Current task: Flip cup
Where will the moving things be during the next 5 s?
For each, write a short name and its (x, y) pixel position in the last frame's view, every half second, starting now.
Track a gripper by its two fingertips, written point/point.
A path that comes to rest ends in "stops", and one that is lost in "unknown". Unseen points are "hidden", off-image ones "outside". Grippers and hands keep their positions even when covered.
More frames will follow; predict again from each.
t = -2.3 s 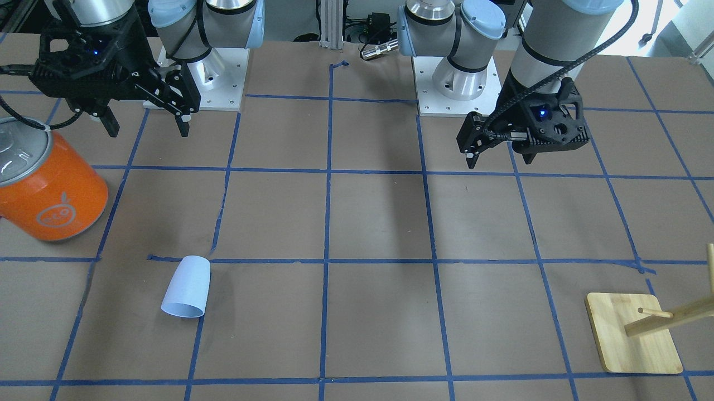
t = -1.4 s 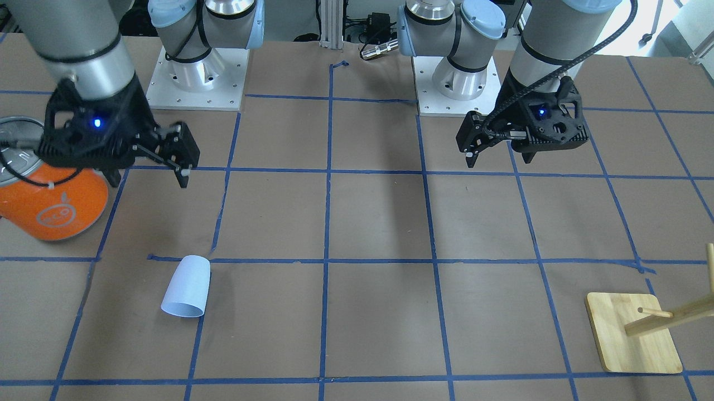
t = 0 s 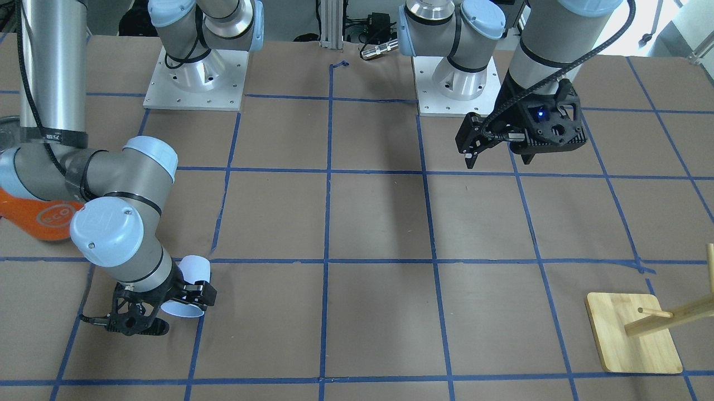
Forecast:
light blue cup: (186, 286) (190, 287) (193, 288) (208, 285) (257, 274) (306, 262) (343, 254) (350, 255) (353, 257) (353, 261) (356, 265)
robot's right gripper: (204, 304)/(159, 301) (206, 303)/(162, 300) (206, 301)/(167, 299) (230, 299)/(189, 302) (334, 270)/(297, 284) (365, 248)/(337, 271) (361, 243)/(347, 274) (369, 242)/(366, 273) (370, 241)/(370, 272) (366, 244)/(368, 274) (360, 244)/(361, 280)

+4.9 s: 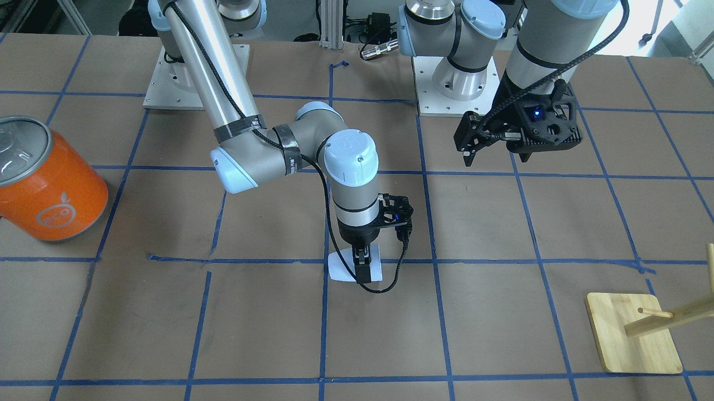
light blue cup: (356, 265) (356, 265) (356, 265) (356, 265) (356, 265) (356, 265) (356, 265) (364, 267) (375, 270) (405, 281) (450, 299)
robot's left gripper: (519, 160)/(468, 164) (519, 162)/(468, 166) (518, 178)/(469, 182) (455, 234)/(413, 232) (412, 268)/(377, 266) (389, 270)/(359, 269) (375, 263)/(345, 264) (358, 263)/(347, 264) (356, 273)/(354, 274) (397, 278)/(395, 279) (476, 303)/(473, 304)
robot's right gripper: (362, 244)/(364, 279) (335, 239)/(329, 278) (271, 214)/(245, 255) (220, 183)/(175, 218) (210, 173)/(152, 196) (196, 138)/(133, 147) (195, 133)/(134, 136) stops

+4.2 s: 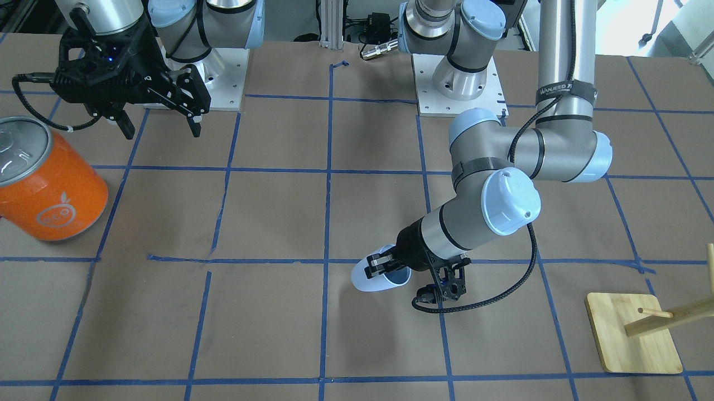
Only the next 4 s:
light blue cup: (380, 272) (425, 290) (470, 307) (515, 325) stops
robot's left gripper: (368, 275)/(366, 276) (435, 287)/(432, 287) (489, 321)/(487, 322) (499, 332)/(496, 332) (505, 324)/(489, 325) (538, 278)/(488, 282) (551, 199)/(496, 202) (525, 162)/(473, 162) (523, 144)/(471, 144)

